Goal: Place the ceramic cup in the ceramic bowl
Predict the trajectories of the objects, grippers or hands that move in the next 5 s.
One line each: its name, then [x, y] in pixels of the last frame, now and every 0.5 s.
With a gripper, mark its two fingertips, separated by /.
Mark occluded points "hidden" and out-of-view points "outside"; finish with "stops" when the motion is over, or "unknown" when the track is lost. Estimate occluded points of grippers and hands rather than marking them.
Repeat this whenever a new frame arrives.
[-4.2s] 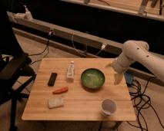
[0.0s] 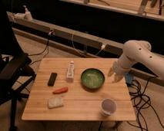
robot's right gripper: [114, 83]/[108, 74] [116, 86]/[109, 76] [115, 88]/[107, 77] [118, 94]/[106, 78] [116, 101]/[105, 87] [115, 98]/[107, 89] [116, 100]/[108, 90] [116, 100]/[108, 90] [116, 98]/[108, 88] [119, 102]/[106, 85] [115, 105]/[102, 89]

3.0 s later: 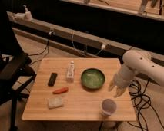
robot's right gripper: [116, 100]/[108, 90] [116, 100]/[108, 90] [116, 98]/[108, 88] [119, 102]/[106, 85] [115, 105]/[102, 89] [111, 108]/[101, 95] [106, 102]/[99, 93] [105, 95]/[97, 87] [113, 97]/[99, 82] [116, 102]/[102, 87] [112, 106]/[99, 95]

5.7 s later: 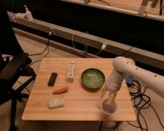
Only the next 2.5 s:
pale lavender cup: [108, 108] [109, 107] [109, 108] [108, 109] [108, 105] [107, 100]
robot's right gripper: [110, 107]/[99, 96] [112, 111]/[98, 98] [109, 111]/[99, 101] [106, 105]/[100, 100] [106, 100]/[100, 95] [104, 97]/[99, 92]

